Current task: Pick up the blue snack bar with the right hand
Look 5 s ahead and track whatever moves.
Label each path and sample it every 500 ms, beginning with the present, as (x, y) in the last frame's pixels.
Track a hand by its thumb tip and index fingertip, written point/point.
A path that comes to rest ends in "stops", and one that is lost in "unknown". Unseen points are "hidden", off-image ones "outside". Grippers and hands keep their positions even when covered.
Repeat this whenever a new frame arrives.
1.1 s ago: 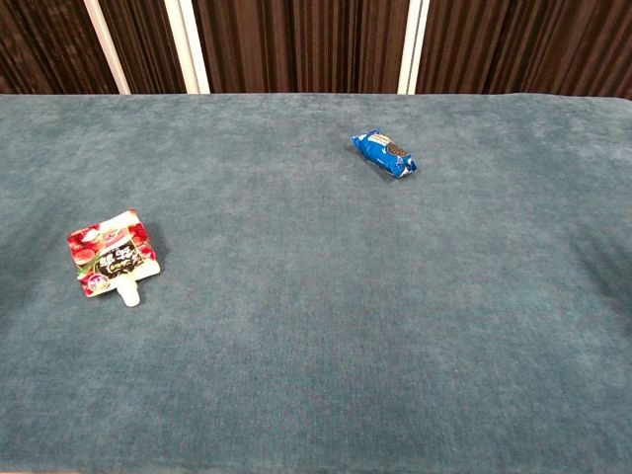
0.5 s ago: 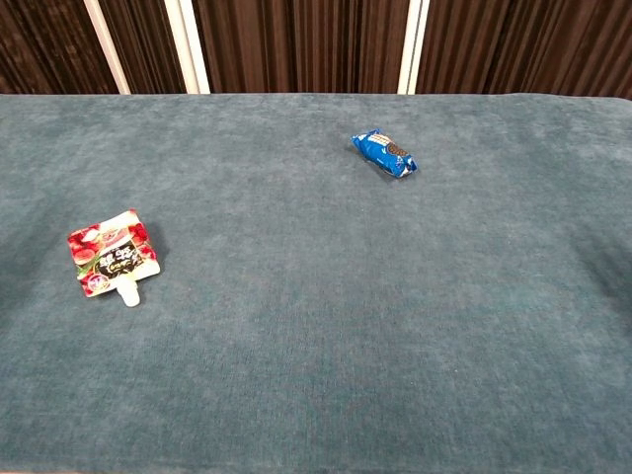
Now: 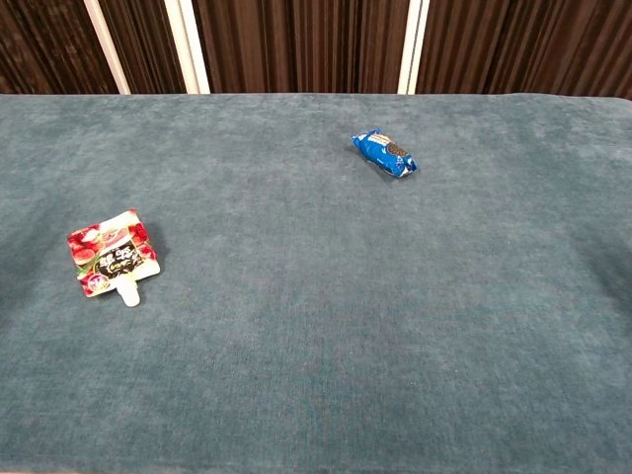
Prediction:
blue snack bar: (384, 153) (384, 153) (384, 153) (384, 153) (384, 153) (384, 153) (383, 153) (380, 153) (382, 154) (392, 149) (401, 112)
right robot hand: outside outside (588, 210)/(562, 108) (479, 184)/(465, 102) (423, 187)/(418, 116) (389, 191)/(390, 129) (378, 175)/(381, 129) (374, 171)/(377, 131) (376, 174)/(379, 139) (387, 161)/(391, 133) (400, 123)/(403, 93)

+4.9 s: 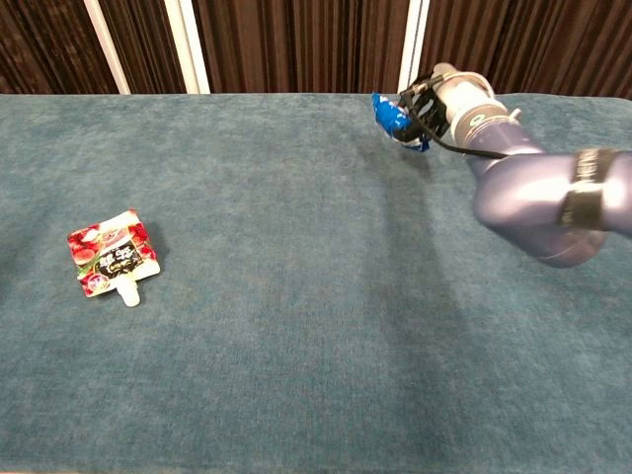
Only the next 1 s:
blue snack bar: (399, 122) (410, 69) (469, 23)
right robot hand: (396, 135)/(401, 105) (416, 76)/(412, 48) (482, 13)/(473, 0)

